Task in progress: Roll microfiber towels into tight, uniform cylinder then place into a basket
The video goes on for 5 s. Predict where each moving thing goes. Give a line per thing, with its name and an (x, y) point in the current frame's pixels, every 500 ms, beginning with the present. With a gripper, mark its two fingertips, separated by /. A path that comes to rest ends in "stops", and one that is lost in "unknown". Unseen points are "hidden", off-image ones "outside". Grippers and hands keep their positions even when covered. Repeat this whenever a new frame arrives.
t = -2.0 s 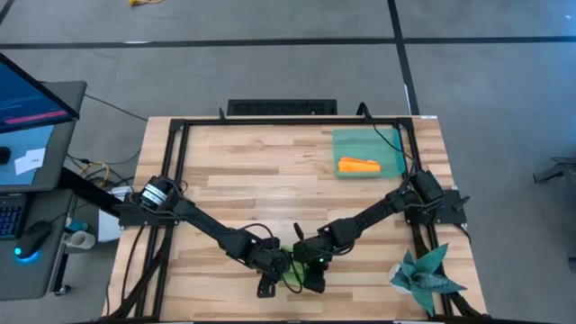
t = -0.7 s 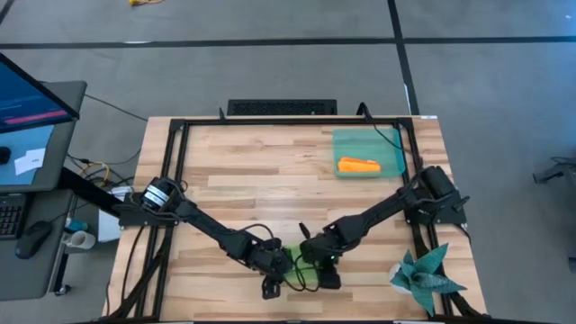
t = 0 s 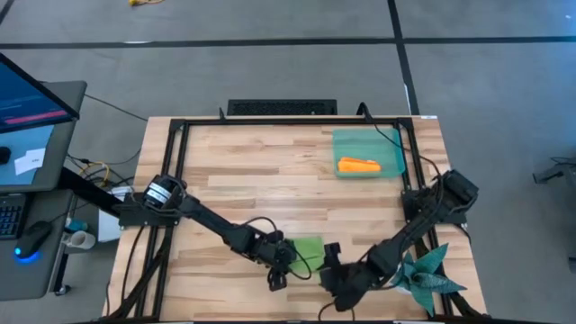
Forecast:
green microfiber towel: (303, 256) (303, 253) (302, 252) (302, 251) (302, 250) (302, 249) (302, 247) (302, 246) (303, 245) stops
robot's left gripper: (290, 262)/(290, 270) (290, 259)/(291, 267) (290, 259)/(290, 267) (289, 261)/(289, 269) (289, 259)/(289, 267) (289, 256)/(288, 268) (289, 250)/(288, 262) (289, 252)/(286, 264) (289, 254)/(286, 266) (290, 245)/(289, 257) (292, 242)/(291, 253)
robot's right gripper: (318, 283)/(315, 268) (315, 273)/(313, 260) (315, 269)/(313, 258) (313, 262)/(312, 255) (313, 258)/(312, 255) stops

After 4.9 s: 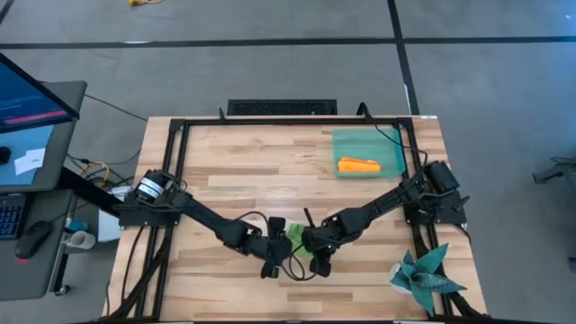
green microfiber towel: (305, 243) (307, 242) (309, 242) (312, 242) (313, 241) (313, 240) stops
robot's left gripper: (292, 242)/(290, 254) (291, 240)/(291, 251) (289, 243)/(291, 254) (289, 243)/(293, 253) (290, 243)/(294, 253) (291, 243)/(295, 253) (294, 243)/(298, 254) (297, 250)/(297, 263) (301, 246)/(300, 257) (300, 238)/(300, 250) (299, 233)/(299, 244)
robot's right gripper: (315, 258)/(316, 256) (316, 259)/(316, 257) (318, 260)/(321, 253) (324, 251)/(326, 242) (317, 255)/(318, 250) (322, 250)/(322, 248) (326, 242)/(326, 241) stops

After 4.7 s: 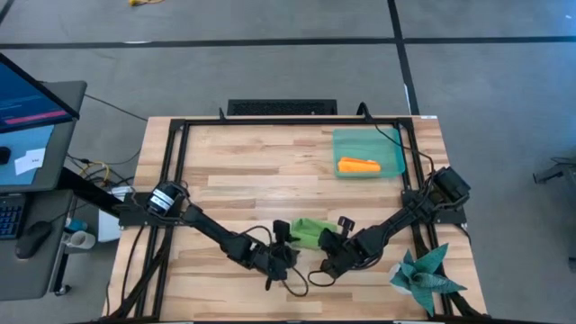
green microfiber towel: (313, 235) (314, 235) (315, 236) (315, 240) (314, 248) (313, 253) (310, 252) (307, 252) (304, 253) (302, 254) (300, 258)
robot's left gripper: (301, 237)/(300, 249) (300, 233)/(299, 244) (296, 238)/(296, 239) (294, 253)/(295, 254) (294, 258)/(295, 260) (294, 259)/(295, 260) (294, 261)/(294, 263) (292, 258)/(292, 260) (286, 257)/(286, 258) (282, 259)/(282, 261) (281, 269)/(280, 270)
robot's right gripper: (325, 243)/(325, 242) (326, 244)/(326, 244) (325, 247)/(326, 242) (329, 248)/(330, 242) (324, 271)/(324, 263) (324, 268)/(324, 255) (326, 256)/(326, 253) (324, 259)/(324, 257) (317, 263)/(317, 261) (314, 264)/(314, 262) (312, 267)/(313, 265)

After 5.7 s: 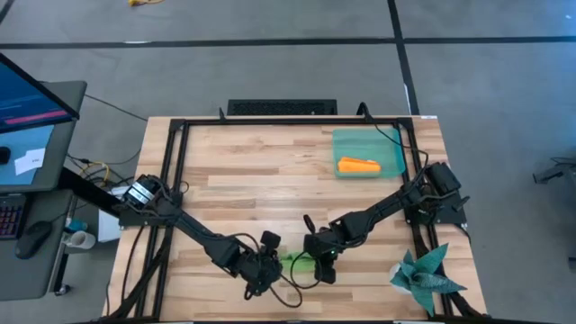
robot's left gripper: (280, 261)/(277, 268) (289, 276)/(285, 283) (289, 269)/(287, 274) (288, 257)/(288, 259) (287, 256)/(287, 257) stops
robot's right gripper: (316, 267)/(316, 265) (314, 265)/(315, 264) (314, 266)/(314, 264) (314, 266)/(314, 264) (314, 267)/(314, 262) (313, 267)/(314, 261) (313, 267)/(314, 260) (312, 267)/(313, 260) (314, 266)/(316, 255) (318, 262)/(319, 249) (321, 280)/(319, 265)

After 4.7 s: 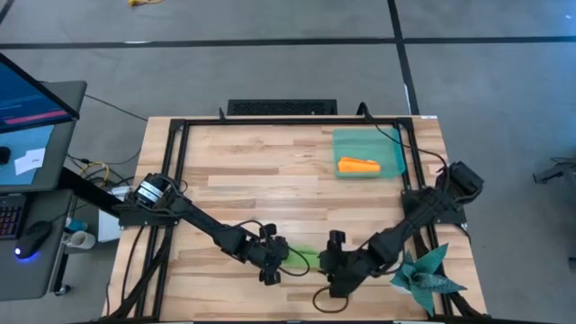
robot's right gripper: (318, 270)/(318, 256) (320, 279)/(318, 265) (316, 279)/(315, 265) (315, 272)/(315, 258) (317, 263)/(318, 250) (317, 260)/(318, 249) (312, 260)/(313, 259) (309, 262)/(309, 260) (306, 266)/(309, 258) (314, 255)/(315, 245) (306, 251)/(307, 241)

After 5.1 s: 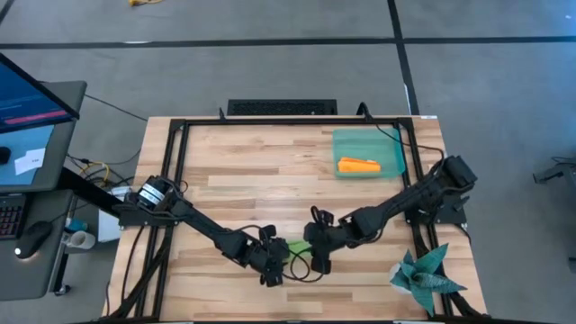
green microfiber towel: (295, 252) (295, 251) (294, 251) (295, 251) (300, 245) (316, 208) (333, 176) (349, 153) (359, 141) (358, 148) (357, 153)
robot's left gripper: (284, 250)/(286, 261) (284, 249)/(286, 260) (285, 249)/(286, 260) (276, 252)/(276, 264) (259, 260)/(258, 273) (267, 286)/(264, 298) (266, 283)/(263, 295) (265, 283)/(262, 295) (269, 277)/(266, 289) (271, 273)/(268, 285) (273, 271)/(270, 281)
robot's right gripper: (306, 250)/(307, 239) (300, 249)/(302, 235) (306, 254)/(308, 242) (307, 251)/(307, 249) (311, 247)/(311, 245) (325, 215)/(325, 214) (348, 165)/(348, 163) (370, 138)/(371, 136) (370, 144)/(371, 142) (364, 152)/(365, 150) (363, 155)/(367, 148)

